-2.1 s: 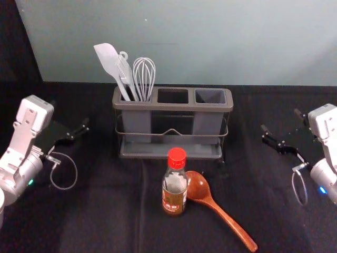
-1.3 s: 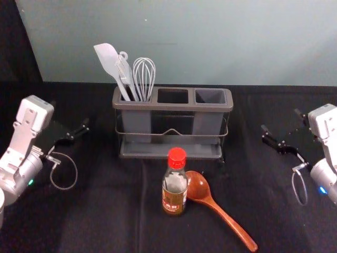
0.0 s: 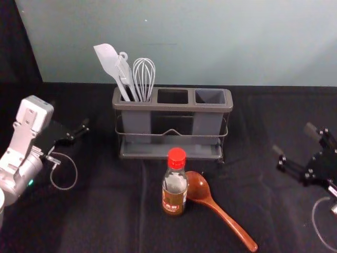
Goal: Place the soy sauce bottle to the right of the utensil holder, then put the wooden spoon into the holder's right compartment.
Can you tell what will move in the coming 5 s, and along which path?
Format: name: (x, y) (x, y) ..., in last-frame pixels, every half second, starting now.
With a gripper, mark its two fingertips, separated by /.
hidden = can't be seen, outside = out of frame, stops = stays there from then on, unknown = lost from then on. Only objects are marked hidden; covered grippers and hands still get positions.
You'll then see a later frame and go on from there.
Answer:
robot's right gripper: (273, 150)/(305, 128) (255, 177)/(281, 150) (223, 184)/(246, 154) (206, 188)/(224, 153) (185, 179)/(203, 145) (168, 166)/(187, 135) (160, 167)/(177, 136) (153, 172)/(170, 140) (152, 172)/(169, 140) (154, 167)/(166, 144) (157, 161)/(164, 149)

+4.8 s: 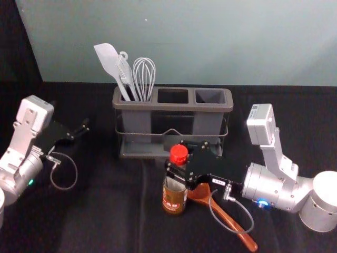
soy sauce bottle with red cap: (176, 181) (180, 173) (203, 166) (241, 157) (260, 146) (272, 134) (261, 128) (255, 125) (253, 126) stops
robot's right gripper: (157, 162)/(164, 149) (156, 159)/(162, 146) (180, 142)/(188, 129) (241, 138)/(250, 127) (272, 127)/(282, 118) (262, 106)/(272, 99) (252, 101)/(262, 95) (246, 99)/(256, 92) (243, 101)/(253, 95) (240, 102)/(256, 92) (236, 106)/(262, 89)

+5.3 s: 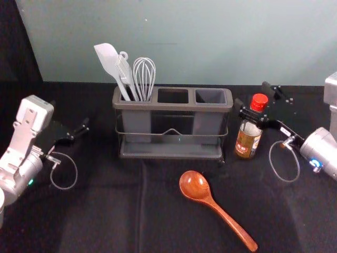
robot's right gripper: (236, 103)/(262, 86) (245, 90)/(274, 72) (244, 93)/(274, 72) (199, 145)/(222, 120) (181, 173)/(204, 152) (183, 198)/(203, 173) (184, 202)/(204, 178) stops

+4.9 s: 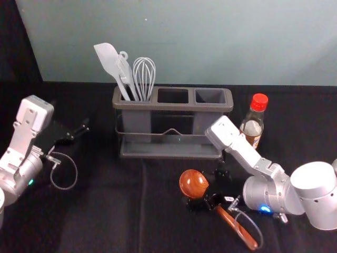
wooden spoon: (215, 205) (214, 205) (213, 205) (211, 196) (205, 156) (210, 102) (212, 52) (210, 39) (207, 45) (205, 63) (205, 80)
robot's right gripper: (185, 203)/(205, 178) (183, 202)/(203, 177) (184, 200)/(201, 180) (182, 193)/(198, 171) (179, 150)/(198, 125) (188, 87)/(214, 60) (189, 34)/(217, 11) (189, 19)/outside (184, 28)/(210, 10) (184, 51)/(208, 33) (191, 62)/(215, 45)

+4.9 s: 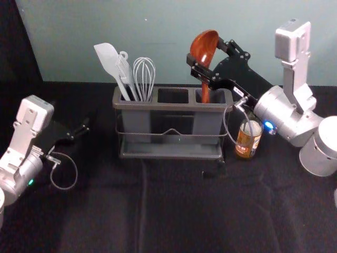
wooden spoon: (204, 77) (208, 91) (207, 97) (205, 97) (203, 97) stops
robot's right gripper: (189, 60)/(214, 43) (195, 75)/(220, 59) (195, 81)/(219, 65) (194, 82)/(221, 64) (193, 82)/(222, 63) (199, 73)/(230, 52) (230, 61)/(269, 42) (275, 73)/(321, 59) (281, 122)/(319, 116) (265, 145)/(300, 140) (256, 152)/(289, 147)

